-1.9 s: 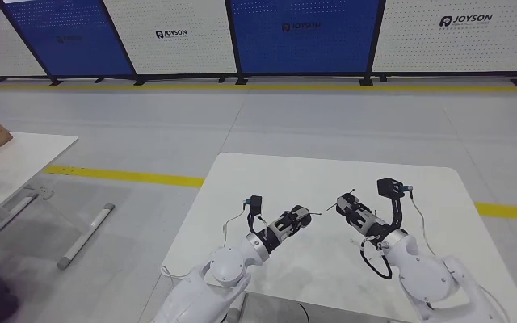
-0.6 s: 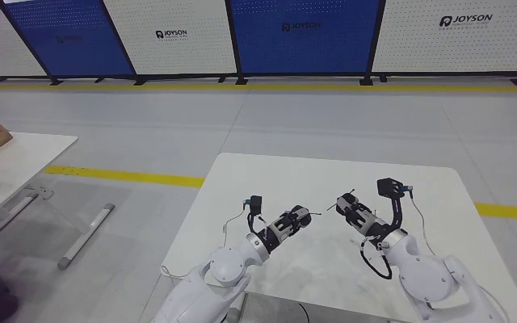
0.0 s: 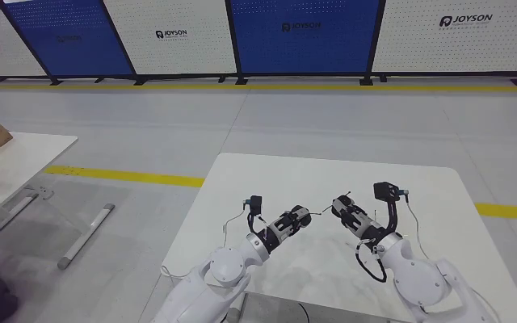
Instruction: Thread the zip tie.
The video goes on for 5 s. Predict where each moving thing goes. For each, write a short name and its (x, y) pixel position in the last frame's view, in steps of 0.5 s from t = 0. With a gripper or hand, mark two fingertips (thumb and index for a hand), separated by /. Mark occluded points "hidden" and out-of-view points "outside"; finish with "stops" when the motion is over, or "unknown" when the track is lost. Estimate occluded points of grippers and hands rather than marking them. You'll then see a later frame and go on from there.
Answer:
robot's right gripper: (333, 201)/(333, 201) (333, 201)/(333, 201) (333, 200)/(333, 200) (333, 200)/(334, 200) (332, 201)/(332, 201) (329, 202)/(329, 202) (323, 206)/(323, 206) (325, 205)/(325, 205) (324, 205)/(325, 205) (324, 202)/(333, 205) (327, 206)/(327, 206)

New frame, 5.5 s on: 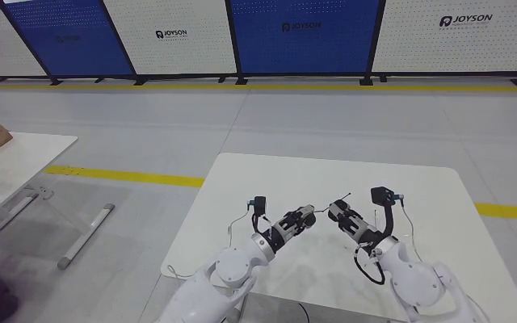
robot's left gripper: (312, 209)/(313, 205) (309, 221)/(316, 201) (316, 210)/(317, 208) (318, 207)/(318, 207) (317, 208)/(317, 207) (317, 207)/(317, 207) (317, 207)/(317, 207) (318, 208)/(318, 207) (319, 209)/(319, 209) (318, 211)/(320, 208) (310, 216)/(316, 200)

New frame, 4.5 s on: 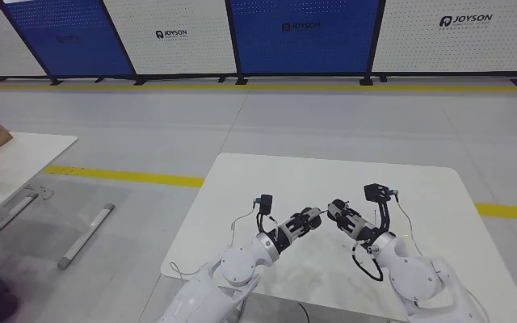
black zip tie: (333, 208) (338, 207) (338, 207) (332, 197) (332, 192) (335, 191) (338, 191) (343, 195) (344, 197) (344, 199) (340, 204)
black zip tie: (312, 215) (314, 211) (314, 211) (308, 204) (307, 201) (310, 200) (313, 201) (317, 204) (319, 205) (320, 206) (321, 209)
robot's left gripper: (318, 211)/(320, 208) (310, 216)/(316, 200) (313, 205)/(313, 205) (309, 201)/(309, 201) (306, 195)/(306, 195) (308, 194)/(308, 194) (311, 196)/(311, 196) (316, 199)/(316, 199) (317, 200)/(317, 200) (318, 202)/(318, 202) (320, 204)/(320, 204)
robot's right gripper: (328, 205)/(328, 205) (331, 204)/(331, 204) (332, 204)/(332, 204) (326, 203)/(338, 205) (332, 210)/(367, 214) (330, 211)/(362, 208) (322, 211)/(356, 207) (326, 209)/(341, 207) (323, 210)/(339, 206) (326, 207)/(336, 205) (330, 208)/(330, 208)

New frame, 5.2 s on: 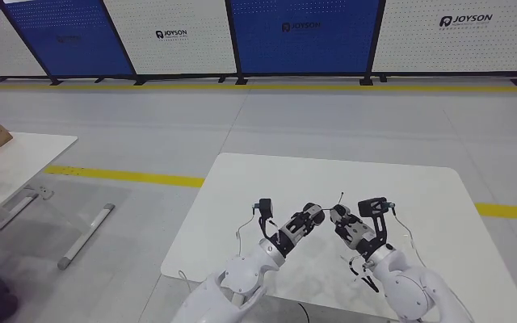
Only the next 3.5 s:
black zip tie: (337, 206) (334, 208) (330, 209) (324, 210) (319, 212) (317, 204) (316, 205) (304, 200)
black zip tie: (321, 210) (319, 210) (318, 208) (317, 206) (316, 205) (311, 198) (310, 199) (300, 195)
robot's left gripper: (320, 205)/(320, 204) (321, 204)/(321, 204) (321, 202)/(321, 202) (319, 199)/(319, 199) (320, 199)/(320, 199) (308, 193)/(308, 193) (309, 194)/(309, 194) (298, 189)/(298, 189)
robot's right gripper: (330, 210)/(330, 209) (326, 214)/(326, 214) (324, 214)/(324, 214) (324, 213)/(324, 213) (325, 214)/(325, 214) (333, 209)/(357, 207) (363, 206)/(381, 209) (391, 194)/(398, 206)

